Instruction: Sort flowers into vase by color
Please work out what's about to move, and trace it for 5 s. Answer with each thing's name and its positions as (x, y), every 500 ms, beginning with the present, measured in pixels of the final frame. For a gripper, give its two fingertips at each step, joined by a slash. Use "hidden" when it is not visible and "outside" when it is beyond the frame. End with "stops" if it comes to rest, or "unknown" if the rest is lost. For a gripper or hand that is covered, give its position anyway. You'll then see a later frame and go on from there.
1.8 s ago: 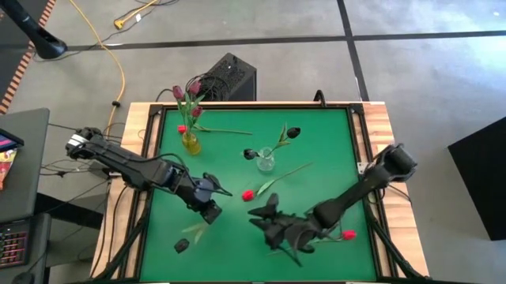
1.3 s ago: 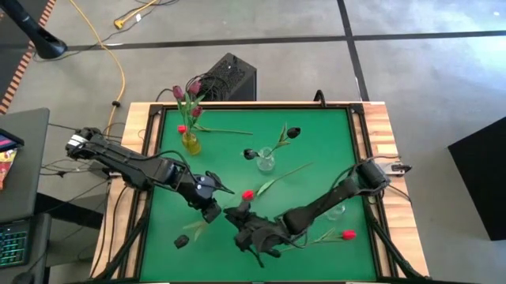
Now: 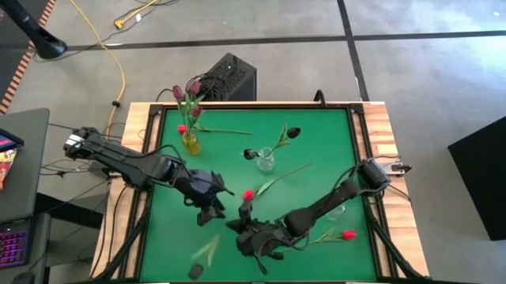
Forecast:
black tulip: (208, 251) (204, 233) (212, 221) (213, 222) (215, 222) (219, 236) (226, 224) (225, 210) (223, 206) (223, 204) (224, 189)
robot's left gripper: (224, 210)/(224, 217) (218, 186)/(217, 197) (209, 201)/(208, 212) (210, 203)/(209, 214) (210, 204)/(209, 214) (206, 187)/(204, 199) (214, 190)/(210, 201) (236, 201)/(233, 213) (238, 203)/(235, 213) (236, 208)/(236, 208) (233, 188)/(233, 188)
robot's right gripper: (227, 223)/(227, 223) (236, 228)/(236, 228) (235, 232)/(236, 222) (233, 229)/(235, 220) (236, 227)/(236, 226) (239, 233)/(239, 232) (243, 230)/(243, 230) (236, 211)/(236, 210) (236, 209)/(236, 208) (236, 208)/(236, 206) (245, 214)/(244, 201)

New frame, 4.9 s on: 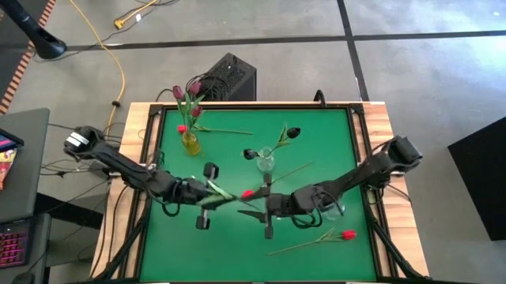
black tulip: (222, 197) (232, 155) (243, 141) (254, 127) (264, 117) (268, 125) (269, 128) (267, 125) (267, 116) (267, 118) (267, 128)
robot's left gripper: (236, 197)/(236, 197) (243, 156)/(243, 156) (240, 113)/(240, 113) (262, 112)/(262, 112) (266, 124)/(266, 124) (269, 129)/(269, 129) (268, 134)/(268, 134) (268, 128)/(268, 128) (268, 117)/(268, 117) (267, 126)/(267, 126) (266, 132)/(266, 135)
robot's right gripper: (239, 213)/(239, 202) (270, 214)/(268, 201) (286, 197)/(285, 185) (289, 189)/(289, 178) stops

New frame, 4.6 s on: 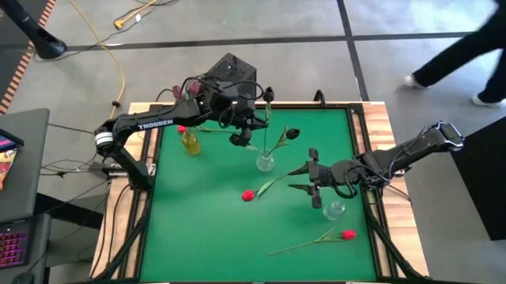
black tulip: (267, 119) (266, 130) (262, 141) stops
red tulip: (273, 182) (273, 182) (273, 182) (273, 182) (273, 182) (273, 182) (273, 182) (272, 184) (277, 194) (287, 211) (289, 215)
robot's left gripper: (267, 126)/(267, 126) (266, 132)/(266, 136) (264, 125)/(263, 136) (262, 113)/(261, 125) (249, 102)/(250, 115) (225, 130)/(226, 145) (222, 176)/(219, 190) (226, 184)/(222, 198) (233, 189)/(229, 204) (251, 197)/(247, 212) (274, 204)/(271, 219)
robot's right gripper: (289, 185)/(288, 175) (289, 185)/(288, 175) (289, 185)/(288, 175) (291, 186)/(291, 176) (285, 194)/(284, 185) (280, 185)/(279, 177) (280, 180)/(279, 175) (282, 181)/(282, 181) (284, 189)/(284, 189) (297, 206)/(296, 206) (298, 212)/(298, 212)

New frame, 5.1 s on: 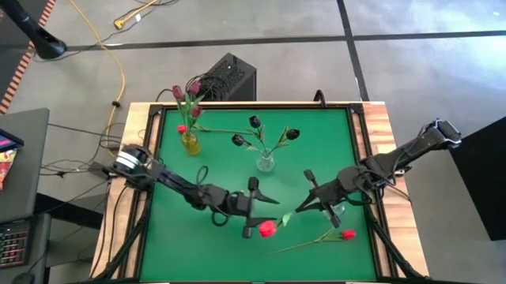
red tulip: (289, 215) (289, 216) (288, 214) (288, 212) (289, 210) (299, 213) (310, 205) (323, 196) (325, 196) stops
robot's left gripper: (279, 205)/(278, 219) (294, 204)/(295, 218) (295, 206)/(296, 217) (295, 211)/(295, 213) (295, 209)/(295, 209) (306, 218)/(306, 218) (319, 206)/(319, 206) (331, 199)/(331, 199) stops
robot's right gripper: (297, 212)/(297, 211) (297, 212)/(297, 212) (297, 210)/(296, 210) (294, 207)/(294, 206) (298, 211)/(293, 200) (316, 200)/(311, 185) (323, 188)/(320, 173) (331, 179)/(328, 164) (335, 178)/(332, 163) stops

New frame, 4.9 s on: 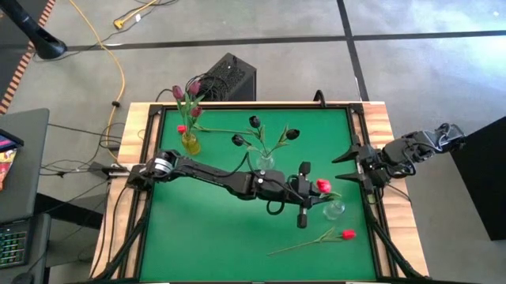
robot's left gripper: (333, 199)/(333, 199) (332, 198)/(332, 198) (332, 195)/(332, 195) (333, 195)/(333, 195) (332, 195)/(332, 195) (331, 188)/(331, 195) (326, 186)/(325, 199) (318, 178)/(316, 193) (285, 147)/(286, 163) (220, 81)/(229, 95) (167, 43)/(179, 51)
robot's right gripper: (335, 178)/(332, 163) (335, 178)/(332, 163) (335, 178)/(332, 163) (335, 178)/(332, 163) (336, 178)/(332, 163) (336, 177)/(333, 162) (342, 170)/(339, 155) (347, 164)/(344, 148) (348, 162)/(345, 147) (347, 162)/(345, 146) (346, 158)/(344, 143)

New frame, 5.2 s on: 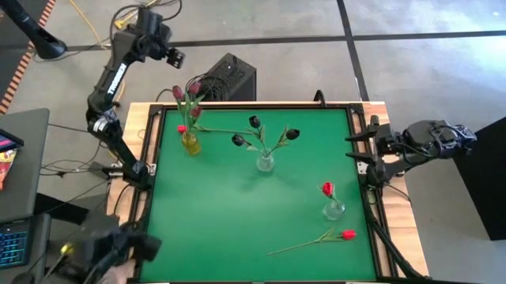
robot's left gripper: (163, 50)/(175, 56) (180, 67)/(190, 72) (205, 85)/(212, 93) (206, 84)/(211, 93) (190, 55)/(200, 62) (199, 68)/(206, 76) (202, 89)/(206, 98) (215, 111)/(214, 120) (224, 118)/(221, 128) (223, 123)/(221, 131) (219, 127)/(217, 134)

